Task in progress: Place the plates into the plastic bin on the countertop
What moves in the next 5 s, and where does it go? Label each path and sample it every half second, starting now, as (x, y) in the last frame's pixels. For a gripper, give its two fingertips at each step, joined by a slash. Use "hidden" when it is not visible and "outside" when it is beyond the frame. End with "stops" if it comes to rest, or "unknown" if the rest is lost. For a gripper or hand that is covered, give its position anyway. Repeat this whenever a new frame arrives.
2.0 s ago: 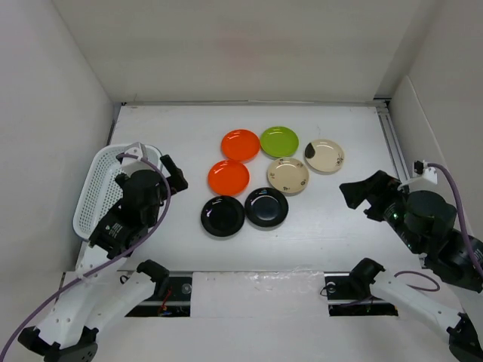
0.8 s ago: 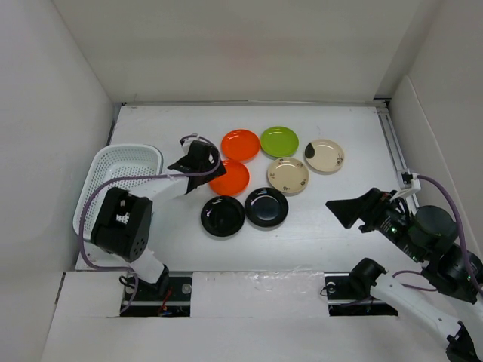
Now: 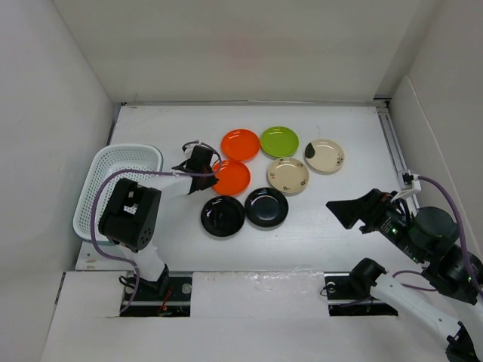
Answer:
orange plate: (230, 177) (228, 174) (196, 132) (152, 155) (136, 172) (135, 181) stops
orange plate: (240, 144) (240, 144) (240, 144) (240, 144) (240, 144) (240, 144) (240, 144) (241, 143) (242, 141) (188, 129) (133, 148)
robot's left gripper: (211, 182)/(213, 181) (210, 173)/(211, 173) (176, 137)/(177, 136) (116, 170)/(116, 169) (121, 185)/(124, 176) (120, 165)/(133, 140) (217, 140)/(238, 128) (217, 157)/(235, 144) (226, 148)/(227, 147) (204, 132)/(205, 132) (111, 166)/(112, 164)
robot's right gripper: (329, 202)/(346, 202) (334, 200)/(350, 201) (338, 201)/(354, 201) (336, 205)/(352, 202) (334, 207)/(348, 202) (325, 203)/(341, 198) (314, 191)/(333, 190) (314, 190)/(333, 188) (316, 188)/(335, 188) (319, 189)/(338, 188) (318, 194)/(336, 191)

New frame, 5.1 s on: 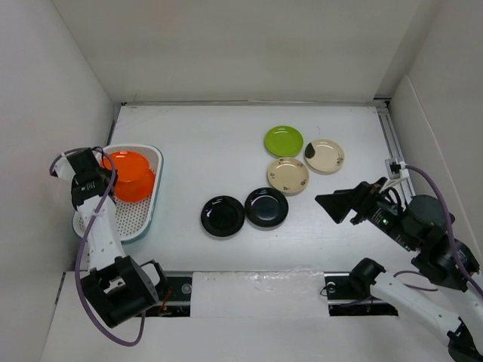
orange plate: (126, 166) (135, 179) (135, 182) hidden (135, 182) stops
black plate: (223, 216) (223, 216) (223, 216) (223, 216) (223, 216) (222, 215) (218, 201) (179, 167) (135, 167) (135, 181) (135, 181)
robot's left gripper: (110, 178)/(111, 177) (120, 190)/(122, 186) (110, 173)/(126, 149) (193, 178)/(216, 170) (191, 217)/(212, 204) (199, 217)/(204, 214) (198, 211)/(199, 210) (159, 164)/(159, 163) (115, 190)/(116, 188) (113, 196)/(124, 171) (182, 166)/(201, 156)

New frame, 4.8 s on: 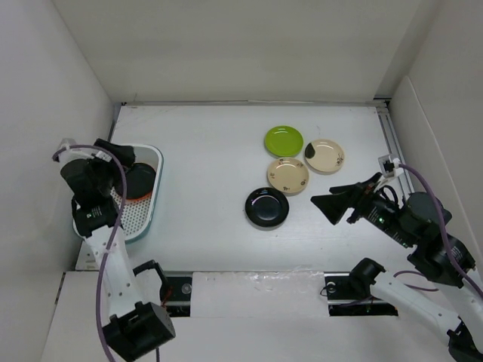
black plate: (266, 207) (266, 207) (266, 207) (256, 196) (167, 176) (133, 175) (134, 180) stops
beige floral plate: (288, 176) (288, 176) (288, 176) (291, 172) (291, 172) (291, 172) (291, 172) (291, 172) (293, 174) (275, 156) (194, 153)
robot's left gripper: (115, 168)/(132, 147) (231, 197)/(252, 191) (249, 199)/(253, 198) (235, 189)/(236, 188) (113, 170)/(113, 169) (112, 187)/(116, 179) (124, 171)/(142, 150) (256, 175)/(278, 168) (272, 167)/(279, 164) (265, 166)/(266, 166) (168, 135)/(168, 134)
robot's right gripper: (312, 197)/(330, 188) (308, 192)/(327, 187) (308, 193)/(327, 188) (306, 191)/(325, 187) (305, 192)/(323, 187) (305, 194)/(323, 187) (306, 192)/(325, 186) (325, 183)/(345, 180) (329, 185)/(349, 184) (329, 185)/(349, 184) (318, 185)/(338, 183)

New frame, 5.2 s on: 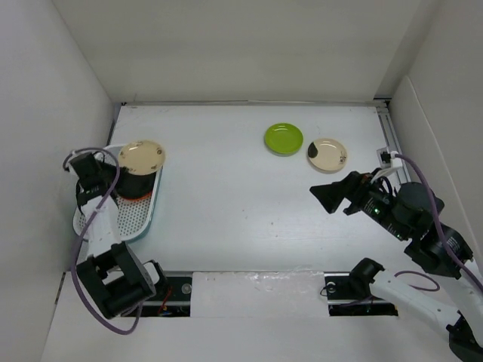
beige floral plate: (141, 158) (134, 176) (133, 179) (133, 179) (133, 179) (133, 179) (133, 179) (133, 179) hidden hidden hidden
green plate: (284, 139) (284, 139) (284, 139) (284, 139) (285, 138) (282, 138) (201, 147) (138, 161) (134, 179) stops
cream plate with dark patch: (327, 155) (327, 155) (327, 155) (327, 155) (327, 155) (327, 155) (327, 155) (327, 155) (327, 155) (325, 154) (311, 152)
robot's left gripper: (127, 170)/(127, 169) (119, 199)/(124, 183) (163, 147)/(181, 131) (250, 155)/(268, 143) (268, 143)/(274, 138) (267, 144)/(267, 143) (199, 117)/(200, 116) (120, 187)/(120, 186) (120, 195)/(124, 186) (111, 190)/(123, 165) (152, 174)/(170, 157)
robot's right gripper: (312, 187)/(332, 183) (306, 190)/(325, 183) (310, 186)/(330, 181) (332, 189)/(351, 185) (337, 191)/(357, 188) (342, 188)/(361, 186) (307, 180)/(330, 182) (324, 162)/(340, 176) (334, 162)/(345, 180) (341, 159)/(345, 167) (331, 159)/(331, 160)

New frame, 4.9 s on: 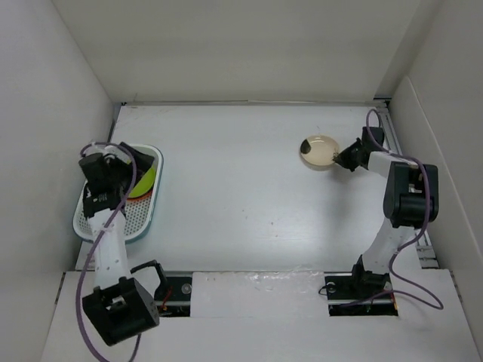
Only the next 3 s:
cream plate with dark patch: (319, 151) (268, 158) (230, 163) (185, 154) (137, 161) (135, 172) (134, 177)
robot's left gripper: (137, 176)/(153, 158) (211, 163)/(233, 153) (223, 158)/(224, 158) (152, 150)/(152, 149) (113, 175)/(113, 174) (108, 182)/(114, 163) (99, 168)/(118, 143)
robot's right gripper: (335, 160)/(336, 160) (288, 161)/(289, 161) (261, 166)/(262, 167) (258, 173)/(273, 182) (244, 194)/(260, 200) (245, 196)/(261, 201) (257, 180)/(280, 181)

